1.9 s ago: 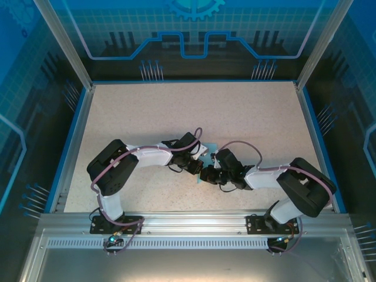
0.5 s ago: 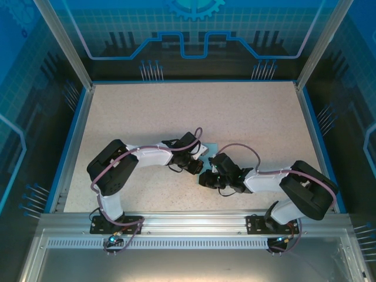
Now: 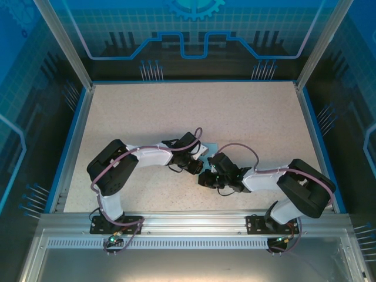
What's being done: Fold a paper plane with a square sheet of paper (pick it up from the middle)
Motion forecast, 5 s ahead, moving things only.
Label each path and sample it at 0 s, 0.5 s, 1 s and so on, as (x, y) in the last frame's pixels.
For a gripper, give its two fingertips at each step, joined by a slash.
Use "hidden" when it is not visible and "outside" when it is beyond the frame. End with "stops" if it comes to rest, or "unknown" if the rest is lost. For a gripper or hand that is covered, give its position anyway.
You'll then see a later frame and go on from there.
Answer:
robot's left gripper: (199, 170)/(200, 170) (199, 170)/(200, 170) (199, 170)/(200, 170) (198, 169)/(200, 170) (198, 161)/(204, 165) (196, 151)/(202, 153) (202, 161)/(204, 161) (200, 167)/(200, 167) stops
robot's right gripper: (198, 181)/(200, 181) (197, 180)/(198, 181) (196, 180)/(198, 180) (201, 175)/(204, 175) (222, 166)/(228, 168) (222, 169)/(229, 172) (216, 165)/(223, 168) (210, 161)/(216, 164) (210, 160)/(217, 164) (206, 158)/(210, 161) (206, 161)/(209, 162)

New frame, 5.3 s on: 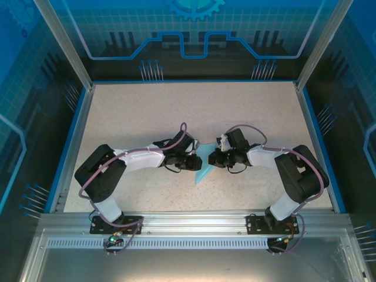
robot's left gripper: (195, 166)/(200, 167) (198, 173)/(207, 176) (195, 173)/(203, 177) (194, 175)/(200, 178) (193, 176)/(198, 179) (191, 175)/(199, 179) (193, 175)/(198, 178) (193, 175)/(195, 176) (191, 176)/(192, 176) stops
robot's right gripper: (208, 162)/(208, 163) (206, 164)/(207, 164) (205, 164)/(206, 164) (205, 164)/(206, 164) (205, 163)/(206, 164) (205, 162)/(205, 162) (204, 161)/(205, 162) (203, 161)/(204, 161) (202, 160)/(208, 163) (204, 156)/(208, 158) (196, 160)/(198, 161)

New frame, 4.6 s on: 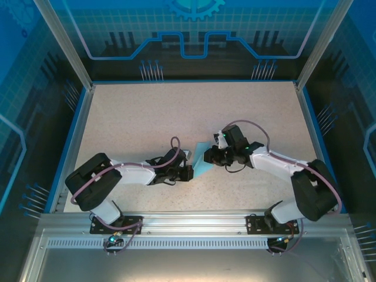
robot's right gripper: (204, 159)/(206, 160) (195, 159)/(197, 160) (196, 158)/(197, 159) (196, 158)/(198, 159) (194, 156)/(196, 157) (194, 159)/(196, 159) stops

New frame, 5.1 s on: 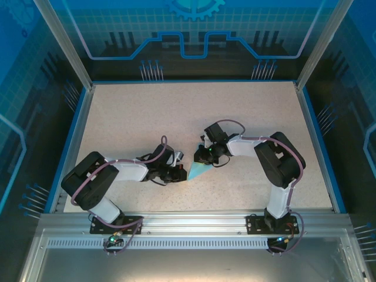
robot's left gripper: (187, 179)/(187, 179) (188, 170)/(189, 170) (193, 171)/(195, 171) (192, 175)/(193, 175) (190, 178)/(191, 177) (189, 180)/(190, 180) (182, 183)/(185, 183) (191, 173)/(194, 173) (193, 175)/(194, 175) stops

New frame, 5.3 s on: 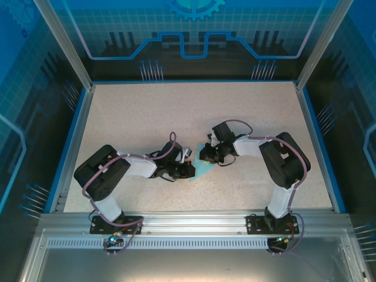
robot's left gripper: (194, 175)/(195, 175) (196, 175)/(196, 175) (196, 175)/(196, 175) (196, 175)/(196, 175) (196, 175)/(196, 175) (196, 175)/(196, 175) (196, 175)/(196, 175) (196, 174)/(196, 174) (192, 166)/(196, 166) (193, 165)/(194, 165) (191, 169)/(193, 169)
robot's right gripper: (201, 159)/(202, 159) (205, 150)/(207, 151) (211, 142)/(213, 143) (209, 139)/(211, 140) (197, 160)/(199, 161) (203, 156)/(205, 157) (208, 149)/(210, 150) (217, 137)/(219, 139) (217, 153)/(224, 156) (208, 160)/(217, 164) (207, 163)/(215, 167)

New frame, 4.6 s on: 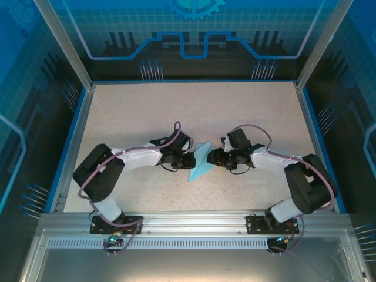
light blue folded paper: (202, 159) (202, 160) (201, 160) (201, 160) (202, 160) (203, 158) (205, 155) (208, 152) (205, 155) (199, 163) (193, 170)
robot's left gripper: (192, 166)/(194, 166) (191, 169)/(193, 169) (191, 169)/(193, 169) (191, 169)/(193, 169) (192, 169)/(194, 169) (193, 169)/(195, 169) (194, 169)/(196, 169) (193, 166)/(195, 166) (176, 156)/(179, 156) (151, 159)/(156, 157) (148, 162)/(154, 160)
robot's right gripper: (208, 161)/(217, 164) (207, 163)/(215, 167) (208, 163)/(215, 167) (205, 161)/(212, 165) (203, 160)/(210, 164) (202, 160)/(206, 163) (202, 161)/(204, 162) (205, 158)/(206, 158) (220, 149)/(221, 149) (207, 163)/(209, 161) (189, 174)/(204, 166)

